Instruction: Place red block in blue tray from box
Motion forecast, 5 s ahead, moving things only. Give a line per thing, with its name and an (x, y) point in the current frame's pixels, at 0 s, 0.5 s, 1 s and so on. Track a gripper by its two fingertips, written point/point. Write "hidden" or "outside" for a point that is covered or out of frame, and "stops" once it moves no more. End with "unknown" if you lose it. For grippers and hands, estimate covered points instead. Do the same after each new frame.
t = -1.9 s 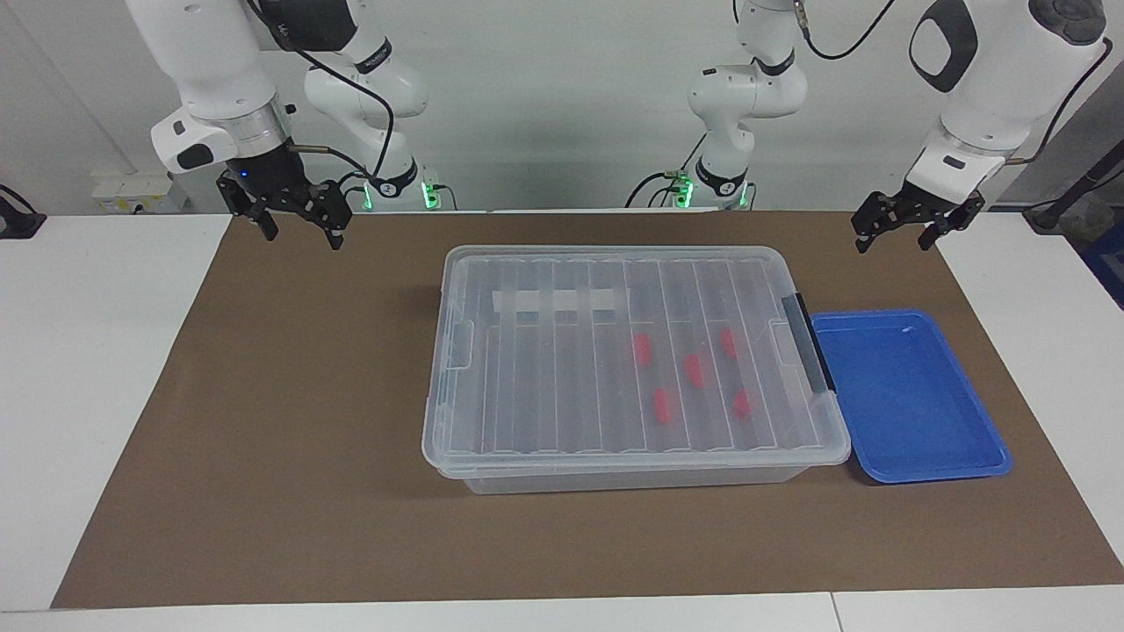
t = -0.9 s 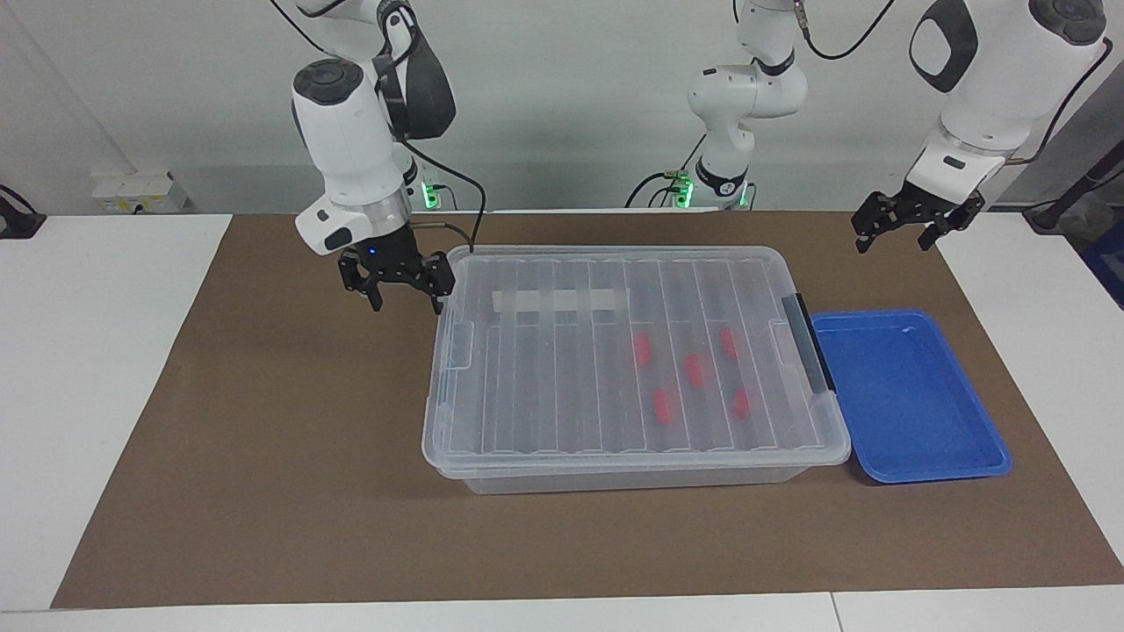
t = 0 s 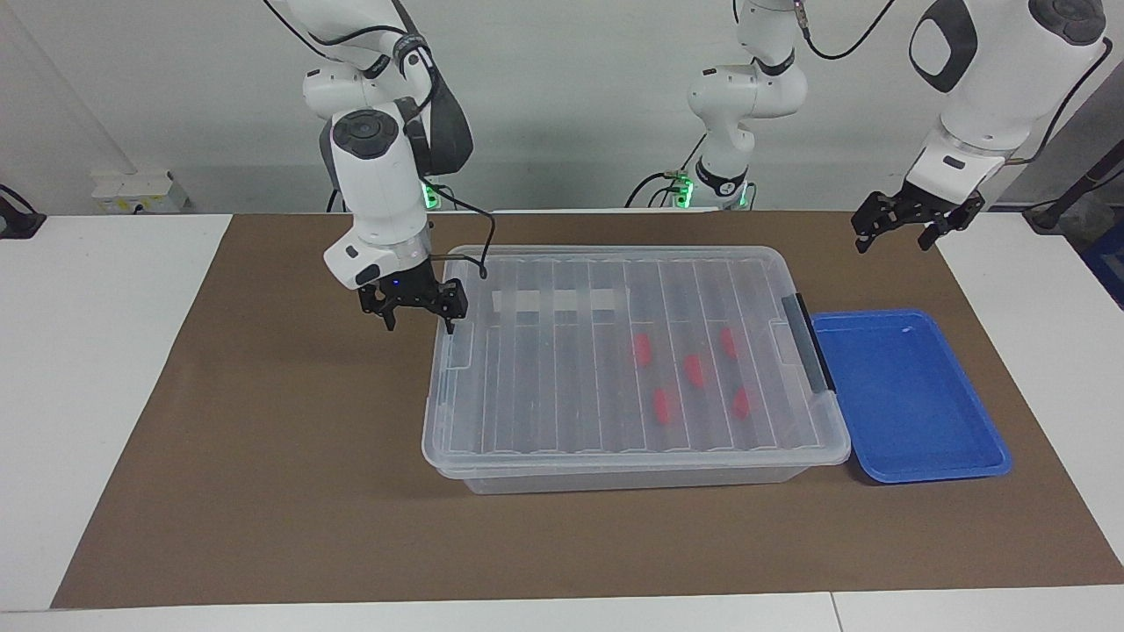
clear plastic box lid: (625, 353) (596, 353) (535, 353) (500, 353) (488, 353) (484, 353) (475, 353) stops
red block: (696, 370) (696, 370) (696, 370) (696, 370) (696, 370) (696, 370) (696, 370) (697, 372) (705, 372) (766, 344) (882, 339)
left gripper: (390, 328)/(451, 334) (359, 334)/(421, 335) (305, 339)/(368, 328) (274, 344)/(337, 327) (262, 344)/(325, 327) (258, 346)/(323, 327) (249, 345)/(312, 327) (244, 344)/(307, 327) (249, 323)/(314, 315) (261, 273)/(328, 279) (253, 243)/(323, 252)
right gripper: (862, 251)/(924, 249) (851, 246)/(914, 242) (772, 270)/(831, 260) (716, 360)/(769, 346) (695, 374)/(744, 360) (688, 374)/(732, 363) (681, 374)/(724, 363) (684, 374)/(711, 366) (695, 374)/(718, 365) (754, 346)/(777, 338) (868, 339)/(894, 332)

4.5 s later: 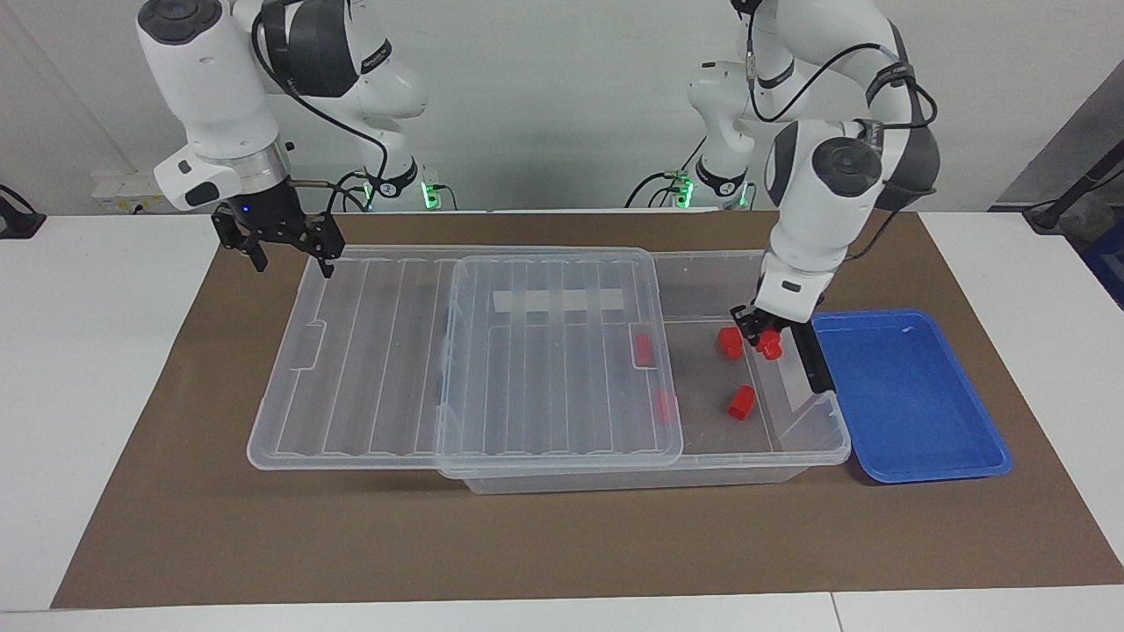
clear plastic box lid: (471, 353) (471, 353) (471, 353) (471, 353) (471, 353) (479, 353) (522, 353) (580, 353) (619, 353) stops
red block: (769, 342) (887, 339) (925, 362) (902, 392) (890, 399) stops
left gripper: (262, 270)/(328, 277) (253, 242)/(323, 251) (256, 249)/(324, 257) (255, 301)/(282, 308) (252, 336)/(264, 338) (266, 353)/(275, 353) (319, 353)/(326, 354) (380, 348)/(387, 348) (420, 342)/(427, 342) (412, 338)/(423, 339) (357, 329)/(385, 331)
right gripper: (757, 344)/(780, 337) (873, 339)/(900, 332) (911, 362)/(937, 355) (890, 392)/(915, 385) (878, 399)/(902, 392) (865, 387)/(908, 380) (880, 326)/(938, 322) (880, 270)/(945, 266) (849, 274)/(914, 270) (856, 274)/(919, 270) (861, 274)/(923, 269)

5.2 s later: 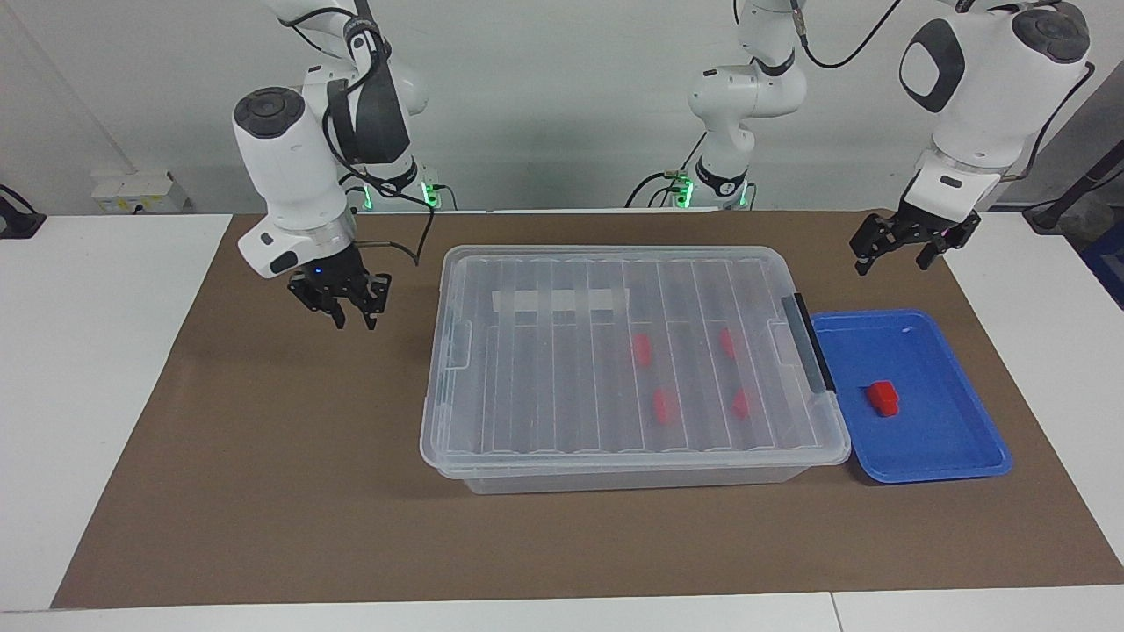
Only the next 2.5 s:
left gripper: (339, 327)/(372, 328) (299, 290)/(350, 295) (260, 254)/(328, 261) (262, 239)/(330, 246) stops

